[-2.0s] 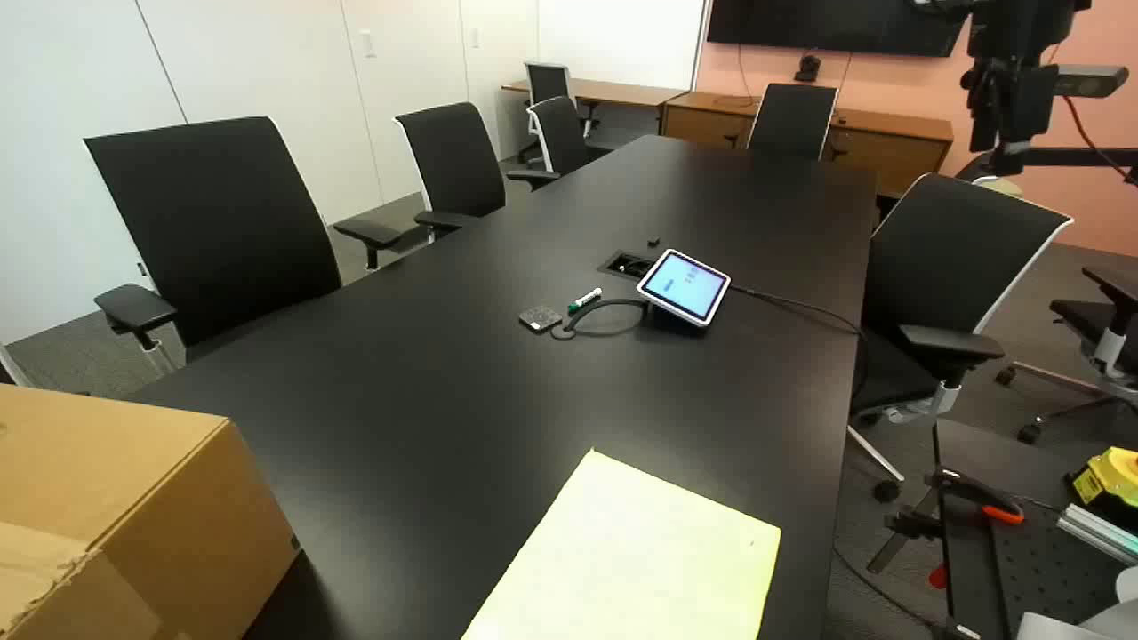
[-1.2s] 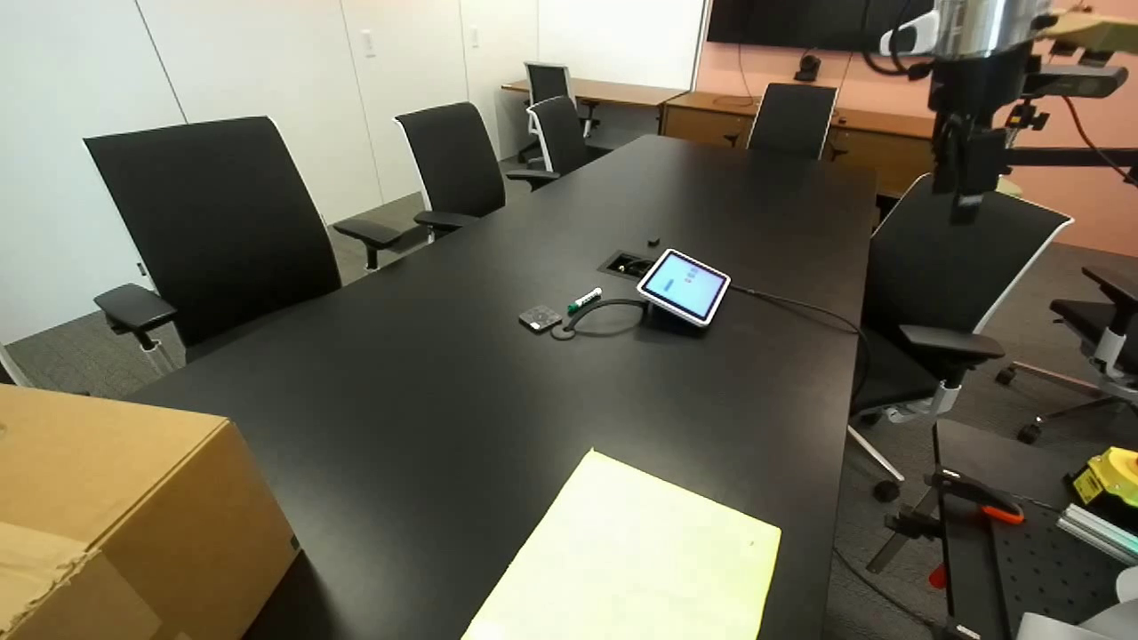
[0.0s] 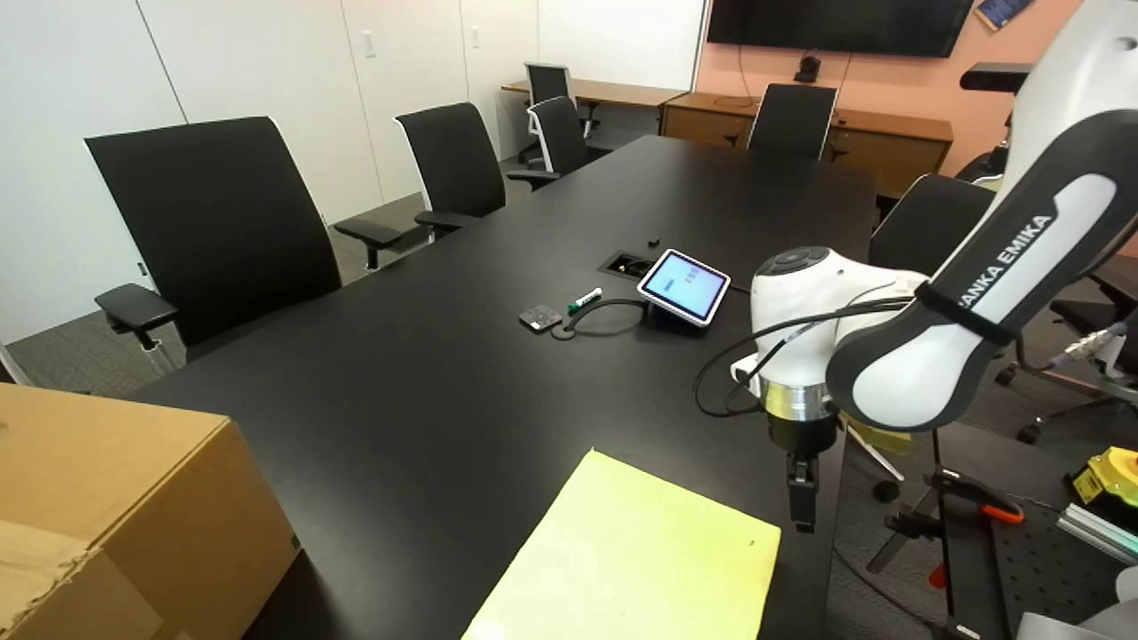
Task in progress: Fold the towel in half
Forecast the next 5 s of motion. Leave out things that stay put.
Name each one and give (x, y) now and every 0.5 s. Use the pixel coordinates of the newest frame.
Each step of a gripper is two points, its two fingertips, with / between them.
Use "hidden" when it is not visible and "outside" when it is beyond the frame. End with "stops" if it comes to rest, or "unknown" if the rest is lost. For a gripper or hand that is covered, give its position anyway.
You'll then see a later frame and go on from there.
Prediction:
gripper: (804, 477)/(804, 527) (775, 506)/(768, 555) (755, 512)/(744, 560) (746, 505)/(733, 551) (746, 507)/(733, 553) (744, 516)/(734, 552) (744, 538)/(742, 546) (747, 538)/(747, 538) (716, 513)/(716, 513) (672, 493)/(672, 493) (639, 462)/(631, 473)

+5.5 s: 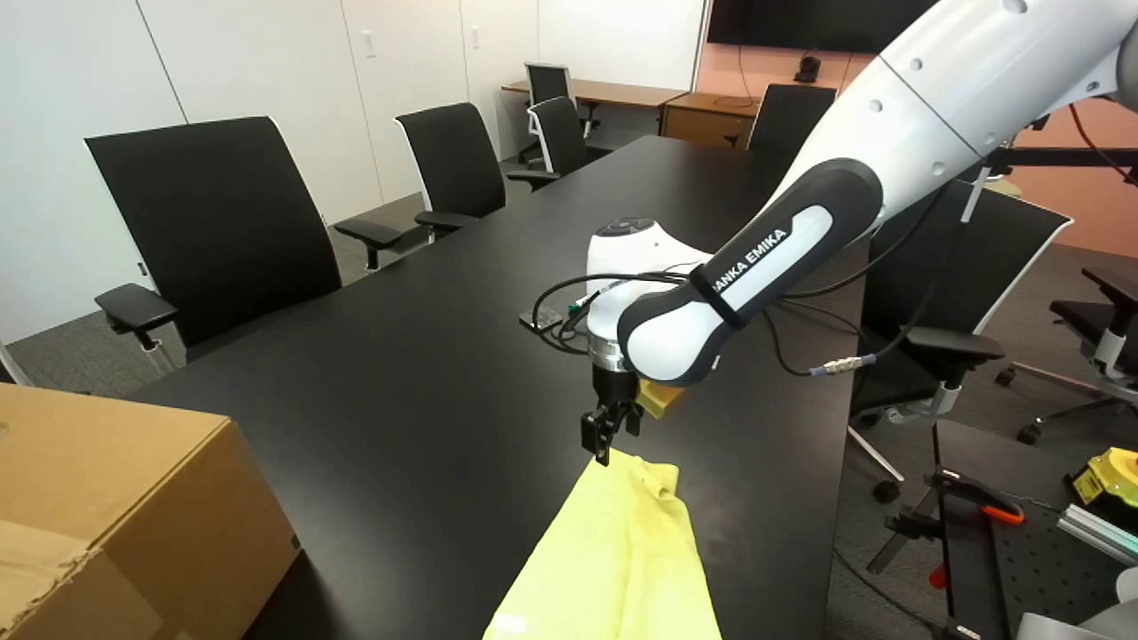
gripper: (631, 432)/(605, 459) (694, 495)/(671, 542) (713, 560)/(699, 622) (720, 607)/outside (712, 609)/outside (707, 606)/outside (706, 614)/outside (707, 595)/(707, 603) (690, 567)/(690, 574) (622, 554)/(621, 562) (585, 587)/(584, 596)

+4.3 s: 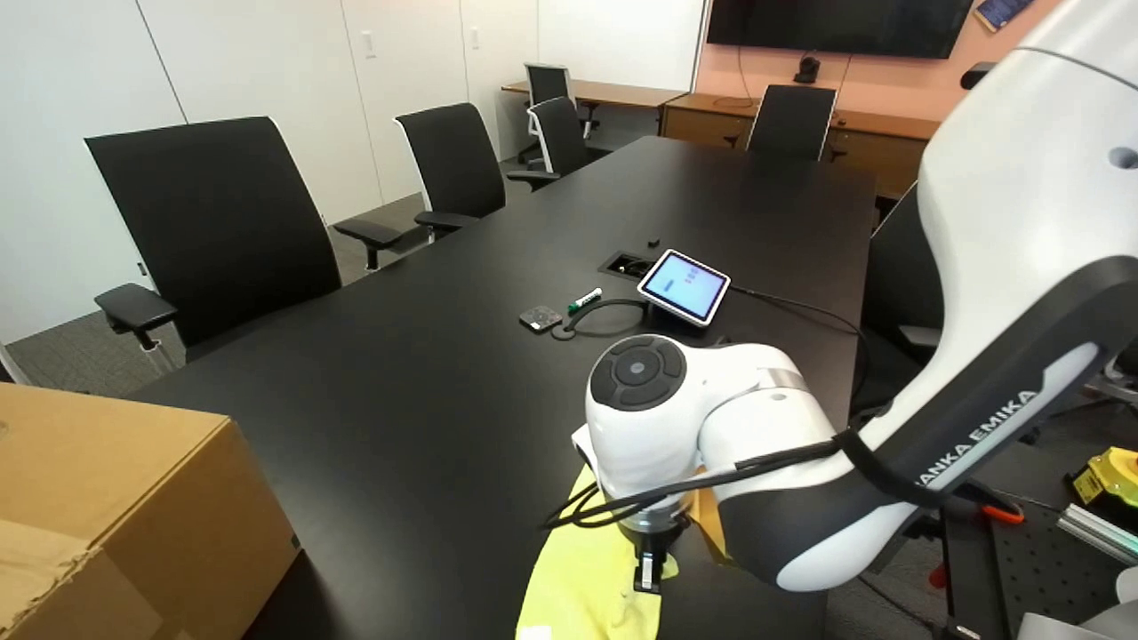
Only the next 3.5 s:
gripper: (655, 553)/(654, 561) (596, 569)/(596, 578) (566, 599)/(566, 607) (521, 559)/(515, 608) (622, 437)/(610, 503) (744, 388)/(729, 446) (857, 349)/(845, 403) (909, 310)/(908, 361)

